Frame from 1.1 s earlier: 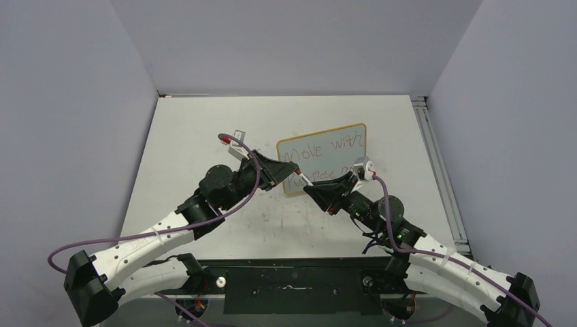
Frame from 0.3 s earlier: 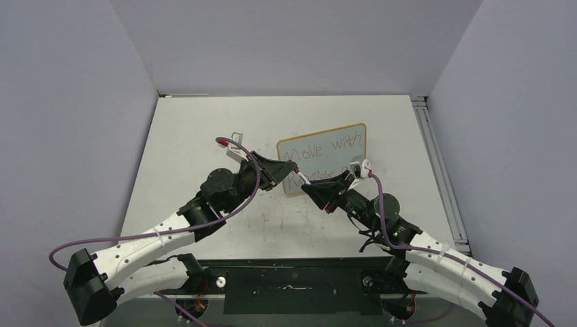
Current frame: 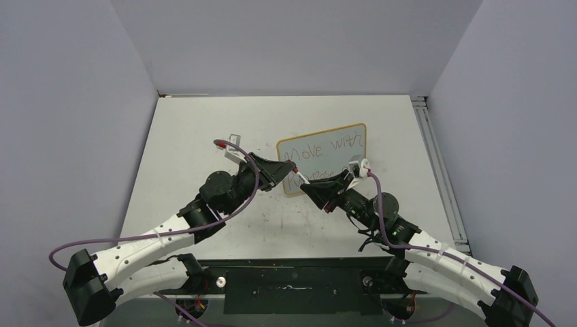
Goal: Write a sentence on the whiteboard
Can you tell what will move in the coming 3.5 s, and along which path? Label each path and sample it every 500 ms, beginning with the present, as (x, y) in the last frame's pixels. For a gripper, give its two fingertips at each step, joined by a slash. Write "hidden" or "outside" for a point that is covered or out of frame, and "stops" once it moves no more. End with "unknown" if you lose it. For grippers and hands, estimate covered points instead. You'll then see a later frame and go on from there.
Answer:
white marker with red cap: (302, 176) (301, 175) (301, 175) (311, 179) (307, 198) (300, 218) stops
robot's left gripper: (294, 165)/(295, 164) (294, 164)/(295, 163) (293, 167)/(294, 166) (267, 163)/(284, 161) (211, 151)/(237, 147) (193, 165)/(222, 162) (186, 164)/(216, 160) (179, 161)/(209, 156)
robot's right gripper: (302, 183)/(305, 181) (301, 182)/(304, 180) (301, 183)/(303, 181) (313, 180)/(316, 178) (300, 211)/(303, 209) (294, 218)/(302, 213) (307, 189)/(330, 181) (371, 158)/(400, 164)

